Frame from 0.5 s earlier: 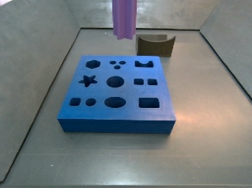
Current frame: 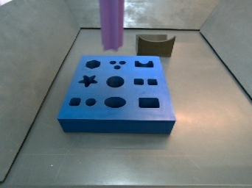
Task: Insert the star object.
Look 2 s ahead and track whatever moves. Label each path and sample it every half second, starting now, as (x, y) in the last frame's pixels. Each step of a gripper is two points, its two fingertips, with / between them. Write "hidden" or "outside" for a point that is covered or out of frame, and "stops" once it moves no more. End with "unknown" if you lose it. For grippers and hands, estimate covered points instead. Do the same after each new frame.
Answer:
purple star peg: (111, 11) (93, 38) (83, 46) (81, 58) (85, 70)
robot gripper: outside (80, 27)/(98, 32) (69, 33)/(83, 38) (67, 45)/(80, 51) (73, 58)/(86, 65)

